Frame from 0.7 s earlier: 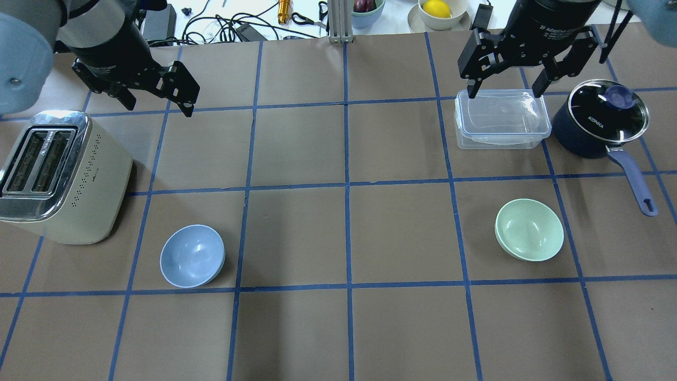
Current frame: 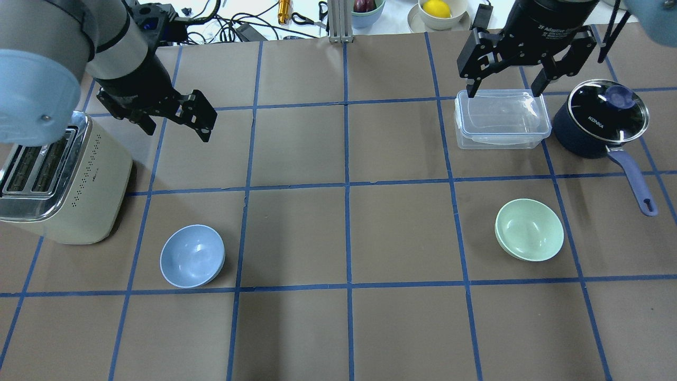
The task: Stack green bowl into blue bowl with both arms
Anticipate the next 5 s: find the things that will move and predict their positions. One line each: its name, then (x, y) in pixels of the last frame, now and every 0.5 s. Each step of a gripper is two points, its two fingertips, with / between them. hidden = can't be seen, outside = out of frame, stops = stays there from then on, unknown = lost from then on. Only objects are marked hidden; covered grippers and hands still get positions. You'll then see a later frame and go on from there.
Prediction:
blue bowl: (193, 256) (193, 256) (193, 256) (196, 254) (205, 246) (244, 214) (302, 186) (334, 176) (352, 170) stops
green bowl: (529, 230) (529, 230) (529, 230) (529, 230) (529, 230) (529, 230) (529, 230) (531, 231) (513, 220) (469, 192) (424, 163)
robot's left gripper: (155, 131)/(206, 137) (185, 196)/(230, 203) (211, 242)/(250, 249) (220, 256)/(247, 260) (235, 246)/(238, 246) (269, 205)/(272, 205) (329, 170)/(331, 169) (359, 159)/(364, 156) (340, 148)/(367, 136) (241, 116)/(288, 108) (162, 111)/(215, 109)
robot's right gripper: (472, 93)/(531, 93) (471, 93)/(530, 93) (473, 97)/(531, 97) (483, 99)/(540, 98) (509, 110)/(563, 107) (549, 160)/(594, 155) (551, 217)/(591, 212) (550, 232)/(568, 230) (560, 218)/(562, 218) (533, 184)/(534, 184) (465, 162)/(467, 162)

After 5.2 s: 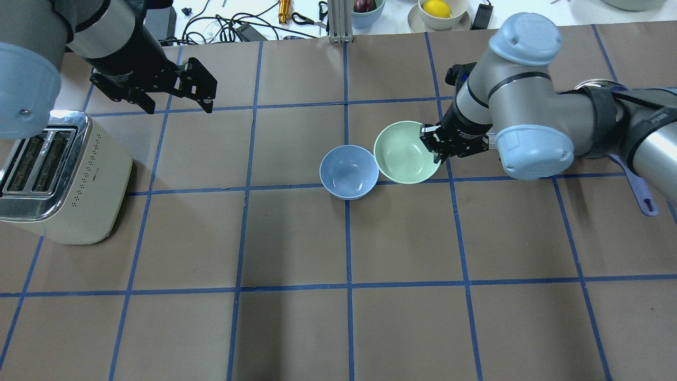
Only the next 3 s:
green bowl: (407, 152) (384, 159) (361, 166) (349, 169) stops
robot's left gripper: (156, 109)/(209, 108) (146, 108)/(200, 107) (139, 108)/(194, 105) (136, 109)/(191, 104) stops
robot's right gripper: (438, 159)/(440, 159) (387, 166)/(389, 167) (375, 171)/(377, 171) (371, 161)/(392, 164) (409, 121)/(457, 124) (458, 103)/(514, 100) (464, 101)/(522, 97)

